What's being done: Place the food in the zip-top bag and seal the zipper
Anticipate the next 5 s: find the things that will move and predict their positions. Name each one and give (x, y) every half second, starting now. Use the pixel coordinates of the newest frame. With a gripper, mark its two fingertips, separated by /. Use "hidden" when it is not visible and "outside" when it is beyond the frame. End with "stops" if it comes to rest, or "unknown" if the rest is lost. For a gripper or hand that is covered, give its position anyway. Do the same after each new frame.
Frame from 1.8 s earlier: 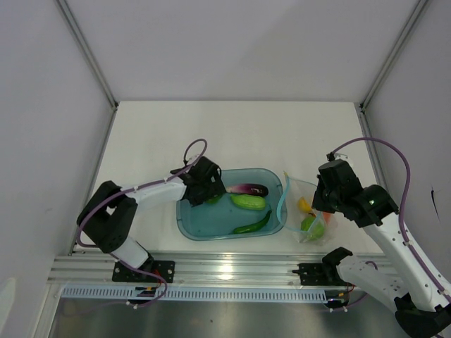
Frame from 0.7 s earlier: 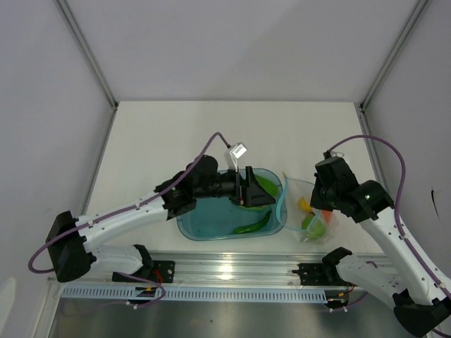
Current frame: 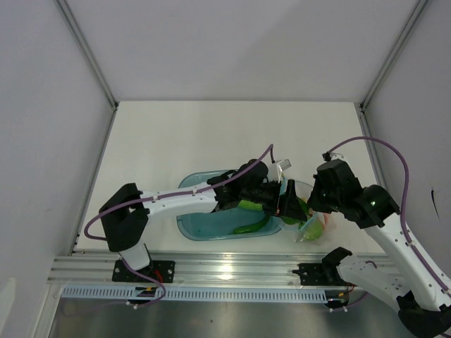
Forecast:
green bell pepper: (295, 211) (299, 210) (303, 209) (306, 209) stops
robot's left gripper: (291, 217)/(306, 219) (286, 219)/(304, 222) (279, 215)/(295, 221) (246, 202)/(265, 210) (219, 197)/(240, 200) (224, 203)/(246, 205) (235, 192)/(254, 198) (240, 194)/(258, 202) (239, 209)/(256, 215) (239, 210)/(248, 213) (239, 208)/(248, 211)
robot's right gripper: (309, 202)/(309, 202) (310, 201)/(310, 201) (313, 200)/(313, 200) (320, 200)/(320, 200) stops

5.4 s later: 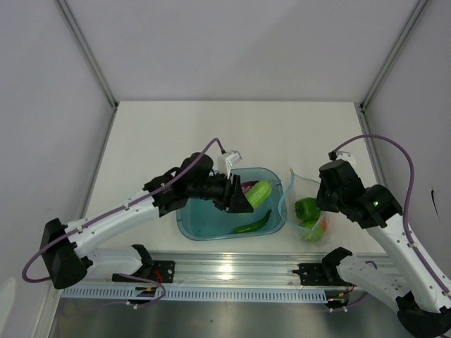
green bell pepper: (307, 210) (306, 211) (307, 211) (306, 211) (306, 212) (309, 213) (312, 213) (312, 213) (311, 212) (317, 209) (321, 210)
light green cucumber: (253, 196) (272, 217) (284, 218) (289, 206) (293, 204) (298, 209) (302, 212) (303, 214) (306, 211) (316, 213) (310, 221)
clear zip-top bag with blue zipper: (305, 209) (305, 210) (306, 211) (305, 211) (304, 211) (306, 213) (307, 214) (307, 214) (309, 211) (319, 208) (322, 214)
round light green fruit: (311, 231) (310, 232) (311, 231) (310, 231) (310, 231) (312, 233) (313, 235) (314, 236) (311, 235) (318, 232) (331, 232)
orange food piece: (321, 223) (322, 221) (322, 221) (321, 221) (320, 221) (320, 221) (322, 221) (322, 222) (320, 224) hidden (341, 218)
robot's left gripper: (246, 206)/(253, 210) (266, 228)/(271, 227) (279, 230)/(285, 225) (288, 215)/(293, 206) (291, 218)/(302, 203) (289, 221)/(304, 205) (267, 211)/(281, 209) (263, 213)/(279, 213) (297, 203)/(297, 203) (307, 210)/(307, 210) (293, 213)/(293, 213)
robot's right gripper: (320, 200)/(320, 200) (318, 200)/(318, 200) (317, 199)/(317, 199) (317, 198)/(317, 198) (316, 198)/(316, 198) (317, 197)/(317, 197) (325, 197)/(325, 197) (322, 198)/(322, 198) (324, 197)/(324, 197) (339, 191)/(339, 191) (341, 194)/(341, 194)

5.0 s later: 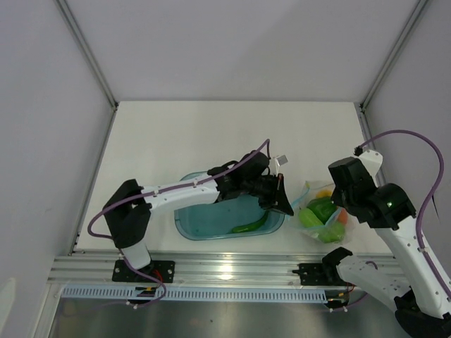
green bell pepper: (321, 210) (320, 214) (317, 215) (313, 215) (312, 214) (310, 213) (310, 213) (310, 213) (309, 213) stops
light green cucumber: (311, 221) (307, 224) (305, 225) (303, 226) (300, 224) (300, 225) (300, 225) (300, 225) (298, 224) stops
purple eggplant: hidden (243, 189) hidden (243, 189) (243, 188) (243, 188) (246, 192) (249, 196) (248, 196) (256, 194) (272, 219)
clear zip-top bag with blue zipper: (322, 213) (319, 216) (315, 217) (312, 218) (311, 217) (310, 217) (310, 217) (310, 217) (308, 216) stops
round light green fruit: (332, 232) (326, 238) (324, 239) (322, 240) (320, 239) (319, 238) (320, 238) (320, 238) (318, 238) (316, 236) (315, 235)
yellow food piece: (324, 196) (322, 202) (319, 203) (315, 203) (313, 202) (311, 201) (311, 201) (311, 201) (310, 201) stops
orange food piece: (341, 217) (336, 224) (332, 225) (330, 223) (327, 222) stops
robot's left gripper: (293, 214)/(293, 214) (277, 208)/(293, 212) (243, 181)/(261, 193) (221, 177)/(242, 184) (222, 181)/(242, 188) (226, 186)/(245, 194) (232, 195)/(244, 200) (239, 202)/(247, 205) (236, 201)/(244, 204) (245, 205)/(251, 208) (263, 232)/(267, 232)
robot's right gripper: (341, 194)/(341, 194) (338, 198)/(338, 198) (335, 199)/(335, 199) (333, 200)/(333, 200) (333, 199)/(333, 199) (331, 199)/(331, 199) (330, 198)/(330, 198) (329, 198)/(329, 198) (328, 198)/(328, 198) (325, 196)/(325, 196) (321, 196)/(321, 196)

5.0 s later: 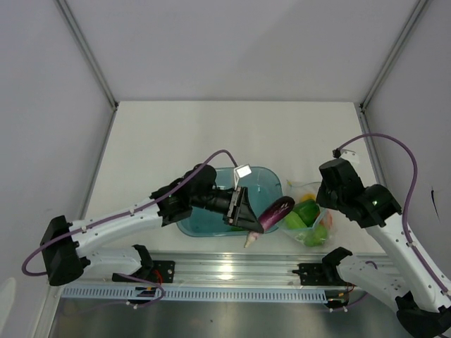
purple eggplant: (271, 219) (286, 216) (289, 212) (292, 208) (299, 205) (299, 207) (299, 211) stops
robot's left gripper: (260, 230)/(264, 230) (275, 231)/(281, 227) (282, 224)/(289, 218) (291, 216)/(298, 209) (297, 216)/(304, 209) (296, 220)/(312, 205) (286, 225)/(305, 211) (269, 202)/(284, 204) (227, 186)/(246, 189) (223, 198)/(242, 207) (234, 205)/(250, 216)

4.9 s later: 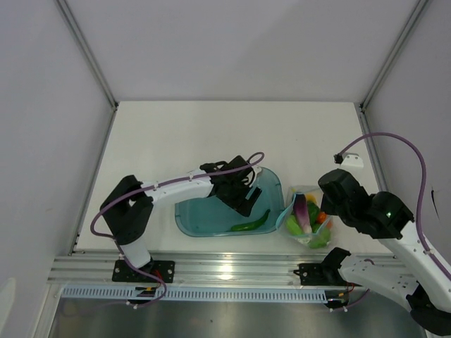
green bell pepper: (309, 214) (309, 214) (309, 214) (309, 213) (308, 213) (306, 212) (303, 211) (299, 210) (300, 209) (300, 210) (297, 212)
purple eggplant: (302, 213) (302, 213) (302, 213) (301, 213) (300, 212) (299, 212) (295, 210) (291, 209) (288, 206) (287, 204) (284, 206)
long green chili pepper: (251, 223) (250, 225) (248, 222) (243, 212) (241, 197) (249, 195) (261, 199) (274, 203) (276, 224) (280, 229) (284, 215)
clear zip-top bag with blue zipper: (307, 218) (307, 218) (307, 218) (307, 218) (306, 217) (305, 216) (303, 215) (301, 213) (301, 212) (300, 214) (297, 215)
round light green fruit: (319, 237) (319, 237) (319, 237) (319, 237) (318, 236) (317, 235) (315, 234) (313, 232) (311, 231) (309, 234) (309, 235)
yellow food piece: (310, 200) (310, 200) (310, 200) (310, 200) (308, 200) (306, 199) (303, 197) (299, 194) stops
robot's left gripper: (232, 203)/(248, 215) (241, 215)/(256, 228) (245, 220)/(253, 227) (244, 214)/(248, 217) (240, 189)/(245, 192) (255, 193)/(257, 196) (283, 183)/(283, 185) (286, 193)/(287, 194) (281, 228)/(283, 230) (284, 227)/(286, 226) (291, 210)/(293, 206)
robot's right gripper: (326, 199)/(326, 199) (326, 199)/(326, 199) (326, 198)/(326, 198) (326, 198)/(326, 198) (324, 196)/(324, 196) (320, 196)/(320, 196) (304, 195)/(304, 195) (299, 193)/(299, 193) (303, 191)/(303, 191) (305, 197)/(305, 197) (299, 198)/(299, 198)

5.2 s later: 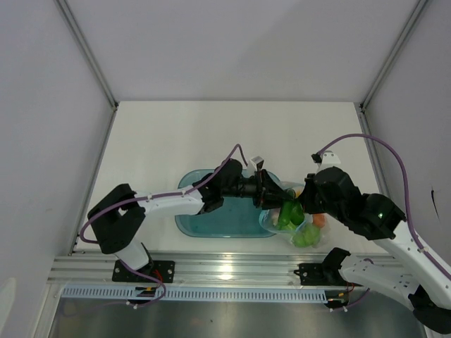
green bell pepper: (296, 213) (293, 210) (295, 210) (298, 211) (302, 211) (305, 212) (306, 213) (309, 222) (306, 226) stops
light green cucumber: (290, 227) (288, 233) (287, 231) (286, 227) (289, 227) (293, 229) (297, 230) (300, 228) (295, 227) stops
purple eggplant: (283, 206) (281, 204) (283, 204) (282, 206) (284, 208) (287, 211) (291, 212) (307, 205) (304, 206) (303, 206) hidden
long green chili pepper: (286, 209) (291, 206) (294, 207) (296, 209) (299, 211) (303, 214) (306, 215) (311, 223) (307, 226) stops
clear zip-top bag with blue zipper: (296, 215) (296, 216) (297, 217) (296, 216) (298, 216) (302, 216) (305, 216) (309, 211) (304, 213) stops
round light green fruit: (309, 235) (305, 239) (307, 240) (307, 238) (310, 238) (314, 238) (316, 239) (306, 239) (300, 236) stops
orange food piece: (318, 220) (317, 225) (319, 226) (317, 222) (316, 219) (315, 215) (317, 215) hidden (309, 223) stops
robot's left gripper: (291, 203)/(293, 198) (293, 200)/(295, 196) (288, 210)/(302, 196) (280, 205)/(294, 200) (256, 207)/(270, 210) (265, 212)/(275, 215) (285, 216)/(286, 217) (310, 196)/(310, 196) (314, 203)/(314, 203) (310, 206)/(310, 206) (303, 203)/(310, 204)
robot's right gripper: (299, 198)/(299, 198) (298, 198)/(298, 198) (300, 198)/(300, 198) (307, 197)/(307, 197) (311, 197)/(311, 197) (315, 198)/(315, 198) (317, 198)/(317, 198) (320, 201)/(322, 201) (309, 204)/(319, 205) (310, 205)/(320, 207) (302, 207)/(312, 209)

